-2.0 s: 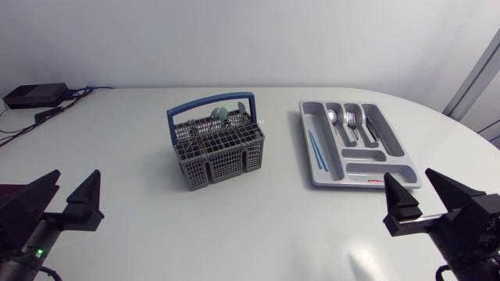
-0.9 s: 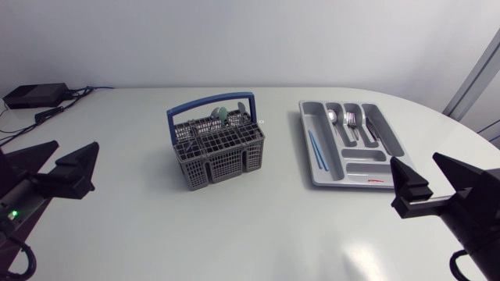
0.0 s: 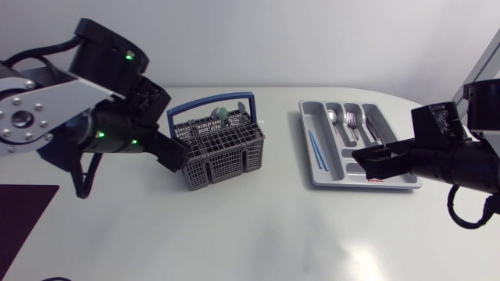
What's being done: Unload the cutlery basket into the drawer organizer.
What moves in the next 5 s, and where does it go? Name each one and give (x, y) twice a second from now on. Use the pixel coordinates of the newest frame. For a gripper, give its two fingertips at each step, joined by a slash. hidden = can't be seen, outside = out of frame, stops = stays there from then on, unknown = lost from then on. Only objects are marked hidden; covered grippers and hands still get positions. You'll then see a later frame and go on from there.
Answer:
robot's left gripper: (152, 134)/(185, 157) (173, 139)/(201, 162) (178, 141)/(196, 154) (182, 142)/(192, 150) (184, 143)/(192, 149) (185, 147)/(189, 150) (187, 148)/(188, 149) (191, 145)/(192, 145) (191, 139)/(191, 140) (186, 140)/(187, 141) (177, 140)/(178, 141)
robot's right gripper: (350, 156)/(386, 149) (338, 155)/(371, 145) (336, 154)/(369, 144) (334, 155)/(367, 144) (334, 157)/(367, 146) (335, 157)/(369, 145) (335, 158)/(368, 147) (335, 157)/(368, 146) (334, 158)/(367, 147) (332, 159)/(365, 148) (331, 164)/(363, 152)

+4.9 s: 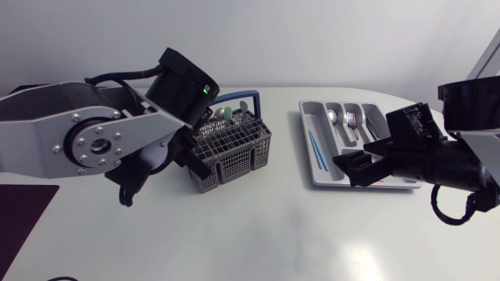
small metal teaspoon: hidden (190, 148) (205, 127) (244, 140) (276, 158) (290, 164) (288, 164) (287, 165) (293, 166) (323, 170) (354, 174)
robot's left gripper: (179, 139)/(179, 140) (167, 136)/(168, 137) (159, 110)/(160, 111) (222, 136)/(223, 137) (263, 153)/(263, 154) (267, 154)/(268, 154) (266, 156)/(267, 157) (266, 156)/(266, 157) (257, 151)/(269, 158) (232, 123)/(260, 133) (204, 104)/(232, 112)
robot's right gripper: (331, 162)/(364, 150) (328, 165)/(361, 152) (322, 165)/(355, 148) (305, 177)/(336, 142) (285, 184)/(311, 144) (280, 172)/(293, 149) (280, 168)/(286, 157) (282, 165)/(283, 162) (281, 164)/(281, 163) (302, 173)/(302, 172) (348, 174)/(348, 173)

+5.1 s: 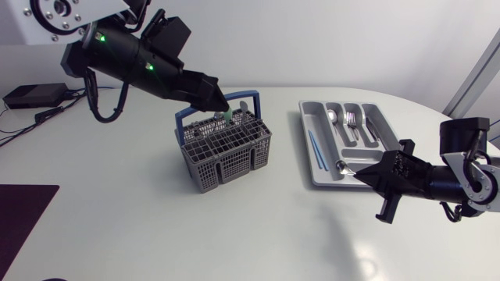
gray cutlery basket with blue handle: (224, 146) (224, 146) (224, 146) (224, 146) (224, 146) (224, 146) (224, 146) (224, 146) (224, 145) (223, 146) (225, 167)
small metal teaspoon: (360, 175) (377, 173) (378, 169) (377, 180) stops
robot's left gripper: (202, 107)/(230, 116) (191, 116)/(218, 128) (186, 121)/(214, 134) (186, 120)/(214, 134) (169, 117)/(197, 134) (190, 153)/(195, 156) (188, 162)/(190, 163) (156, 124)/(162, 126) (177, 123)/(182, 125) (194, 138)/(197, 139) (229, 159)/(232, 162)
robot's right gripper: (353, 178)/(353, 177) (371, 177)/(372, 176) (375, 172)/(376, 171) (379, 179)/(380, 170) (351, 163)/(356, 136) (314, 156)/(315, 150) (293, 164)/(294, 160) (266, 157)/(267, 154) (259, 155)/(259, 152) (263, 135)/(264, 133) (269, 128)/(270, 126)

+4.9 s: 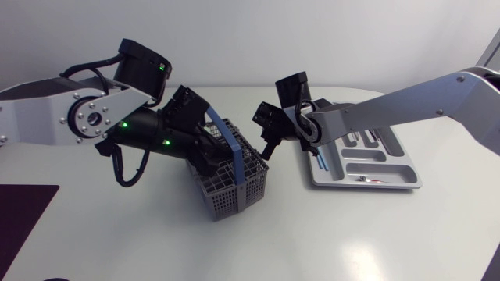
gray cutlery basket with blue handle: (227, 166) (218, 170) (218, 170) (218, 170) (220, 167) (217, 161) (216, 157) stops
white plastic spoon: hidden (177, 154) (177, 154) (177, 154) (178, 155) (177, 161) (177, 166) hidden hidden hidden hidden
shiny metal spoon: hidden (191, 173) (191, 173) (191, 173) (195, 172) (203, 170) (209, 169) stops
robot's left gripper: (231, 160)/(233, 163) (167, 133)/(173, 137) (162, 144)/(168, 147) (172, 144)/(175, 146) (173, 147)/(175, 149) (169, 161)/(172, 162) (159, 146)/(164, 150) (159, 153)/(176, 168) (157, 155)/(177, 170) (167, 160)/(174, 165) (171, 158)/(172, 158)
robot's right gripper: (265, 130)/(266, 128) (280, 136)/(282, 134) (269, 183)/(270, 181) (263, 190)/(264, 187) (268, 173)/(269, 171) (269, 146)/(270, 145) (279, 131)/(283, 126) (284, 139)/(301, 118) (283, 144)/(301, 121) (284, 149)/(303, 125) (285, 153)/(304, 128)

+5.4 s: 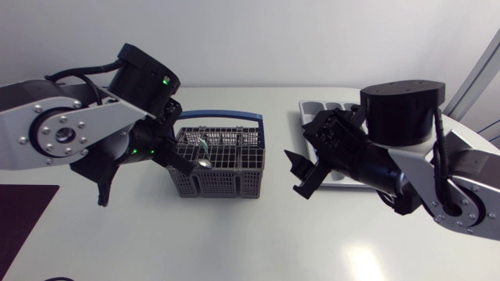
white plastic spoon: hidden (166, 134) (203, 129) (236, 137) (246, 141) (250, 144) (253, 145) (271, 146) (316, 152) (355, 160) (376, 162)
robot's left gripper: (165, 147)/(166, 148) (154, 126)/(155, 127) (194, 111)/(195, 112) (227, 126)/(228, 127) (240, 138)/(241, 139) (244, 138)/(245, 139) (244, 139)/(245, 139) (224, 120)/(246, 127) (191, 111)/(213, 134) (189, 134)/(199, 171) (194, 146)/(197, 184)
robot's right gripper: (285, 154)/(304, 129) (279, 154)/(299, 127) (263, 159)/(285, 130) (249, 155)/(271, 127) (243, 155)/(258, 135) (245, 149)/(251, 141) (246, 146)/(248, 144) (254, 146)/(256, 144) (306, 153)/(308, 151) (344, 174)/(344, 172) (371, 166)/(371, 164)

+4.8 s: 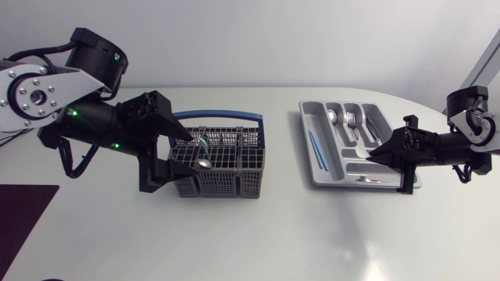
white plastic spoon: (376, 158) (375, 168) (375, 177) stops
shiny metal spoon: (209, 169) (209, 169) (209, 169) (209, 169) (209, 169) (209, 169) (209, 169) (209, 168) (203, 161) (191, 147) (184, 134)
robot's left gripper: (192, 145)/(197, 182) (196, 150)/(196, 189) (201, 146)/(197, 186) (200, 149)/(195, 183) (201, 156)/(198, 173) (205, 159)/(202, 173) (206, 164)/(204, 169) (206, 162)/(205, 164) (193, 155)/(193, 156) (175, 142)/(175, 143) (192, 120)/(193, 121)
robot's right gripper: (366, 161)/(366, 159) (373, 175)/(373, 173) (376, 179)/(376, 162) (372, 186)/(375, 159) (363, 191)/(367, 161) (360, 193)/(365, 163) (359, 197)/(364, 167) (356, 199)/(361, 169) (350, 201)/(354, 170) (344, 197)/(351, 165) (324, 170)/(343, 135)

